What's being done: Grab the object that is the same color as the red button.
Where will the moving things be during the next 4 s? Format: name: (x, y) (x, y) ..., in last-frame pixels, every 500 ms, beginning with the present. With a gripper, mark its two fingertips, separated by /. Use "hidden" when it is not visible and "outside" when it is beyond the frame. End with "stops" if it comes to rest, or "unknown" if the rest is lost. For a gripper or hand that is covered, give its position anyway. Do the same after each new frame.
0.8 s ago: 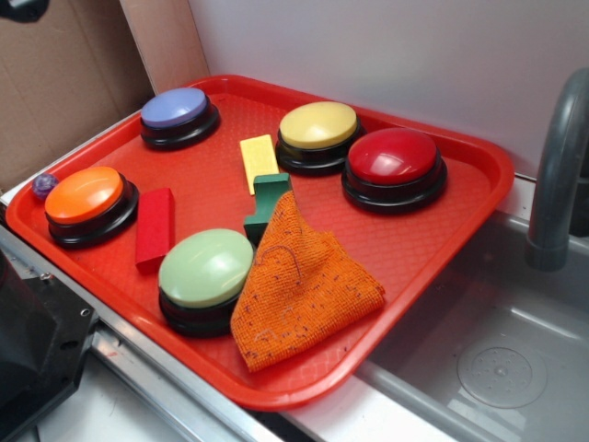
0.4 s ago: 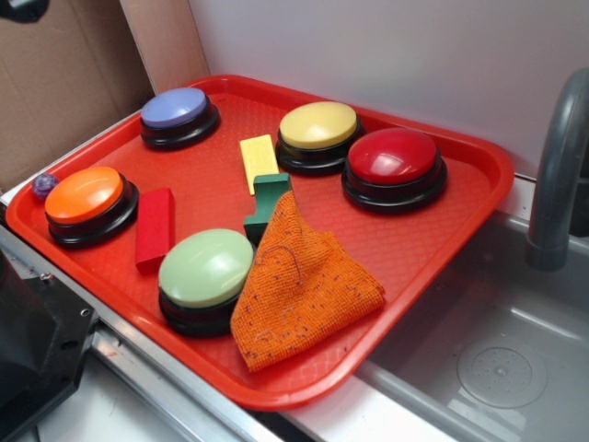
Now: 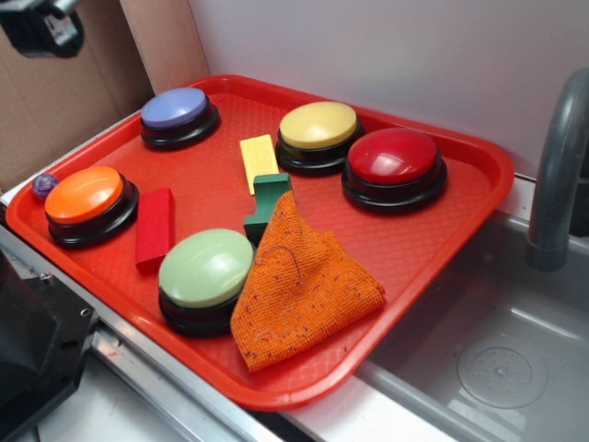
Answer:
red rectangular block: (155, 229) (155, 229) (155, 229) (155, 229) (151, 227) (142, 222) (133, 217) (121, 149) (109, 81)
robot's right gripper: outside/(63, 56) (31, 105)/(111, 99) (68, 180)/(144, 163) (100, 221)/(172, 203) (121, 243)/(188, 222) (127, 251)/(190, 230) (123, 229)/(172, 214) (112, 158)/(162, 154) (88, 84)/(135, 90)

